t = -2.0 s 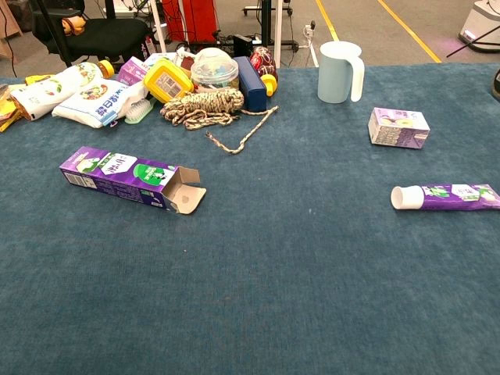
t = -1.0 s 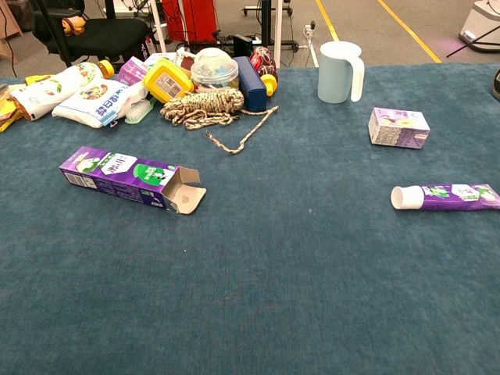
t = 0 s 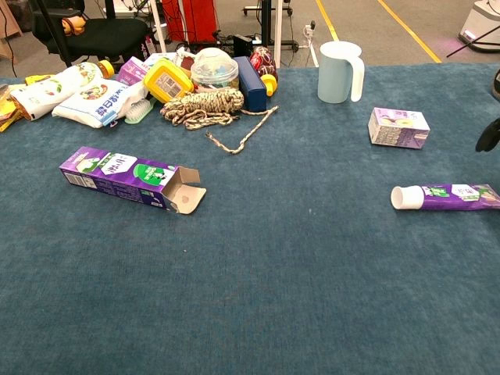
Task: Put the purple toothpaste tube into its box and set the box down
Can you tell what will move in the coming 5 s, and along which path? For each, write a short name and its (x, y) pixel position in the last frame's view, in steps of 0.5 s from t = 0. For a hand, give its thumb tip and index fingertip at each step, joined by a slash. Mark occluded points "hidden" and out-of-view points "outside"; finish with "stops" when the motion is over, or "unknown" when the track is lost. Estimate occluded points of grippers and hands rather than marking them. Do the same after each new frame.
purple toothpaste tube: (448, 198) (448, 198) (448, 198) (449, 197) (455, 184) (464, 157) (485, 148) (491, 153) (495, 154) (481, 150) (439, 137)
long purple toothpaste box: (127, 179) (127, 179) (127, 179) (127, 179) (127, 179) (127, 179) (127, 179) (127, 179) (127, 174) (130, 151) (162, 135)
left robot hand: outside outside outside outside outside outside (30, 183)/(97, 106) (65, 198)/(130, 135) (88, 197)/(138, 148) (100, 172)/(132, 130) (130, 158)/(164, 113)
right robot hand: (498, 208)/(477, 150) (470, 217)/(446, 172) (459, 213)/(442, 179) (450, 208)/(444, 183) (457, 197)/(451, 173) (465, 171)/(458, 146) (486, 161)/(479, 136) (492, 166)/(485, 142) (497, 166)/(490, 142) (483, 163)/(475, 137) (439, 152)/(430, 123)

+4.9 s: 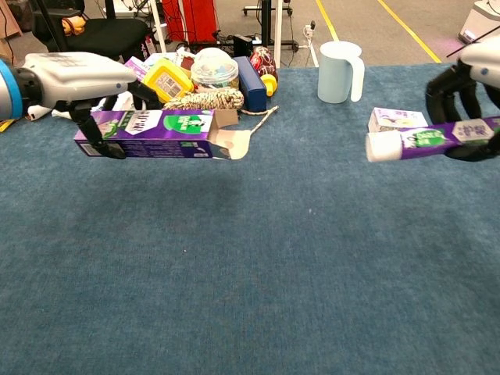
purple toothpaste tube: (446, 138) (413, 134) (385, 131) (372, 141) (367, 141) (373, 154) (368, 164) (368, 164) (364, 160) (364, 118) (346, 41)
long purple toothpaste box: (155, 134) (188, 140) (212, 147) (232, 152) (240, 152) (241, 155) (249, 167) (258, 167) (269, 168) (285, 148) (280, 93)
left robot hand: (123, 156)/(158, 112) (155, 164)/(187, 117) (178, 173)/(209, 124) (196, 179)/(227, 130) (204, 183)/(234, 132) (206, 184)/(236, 135) (213, 191)/(243, 144) (223, 194)/(249, 145) (233, 197)/(255, 148) (251, 180)/(265, 129) (248, 138)/(252, 84)
right robot hand: (446, 153)/(437, 124) (410, 147)/(402, 118) (380, 143)/(373, 114) (369, 154)/(362, 126) (365, 155)/(359, 126) (371, 166)/(364, 141) (363, 178)/(354, 153) (362, 179)/(345, 152) (365, 167)/(330, 130) (390, 115)/(339, 66) outside

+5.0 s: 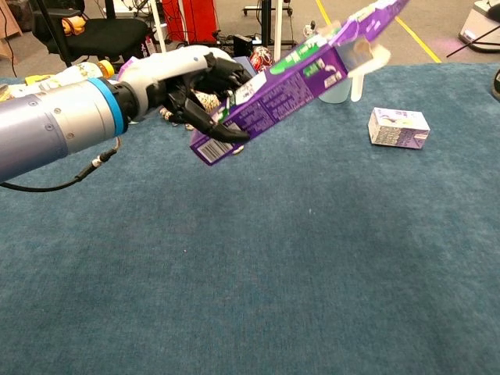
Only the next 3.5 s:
long purple toothpaste box: (280, 93) (238, 44) (203, 17) (213, 60) (198, 158) (202, 172) stops
left robot hand: (248, 138)/(252, 84) (214, 92)/(212, 25) (205, 56)/(187, 0) (200, 102)/(198, 38) (168, 177)/(196, 130) (156, 178)/(196, 109) (105, 142)/(143, 56) outside

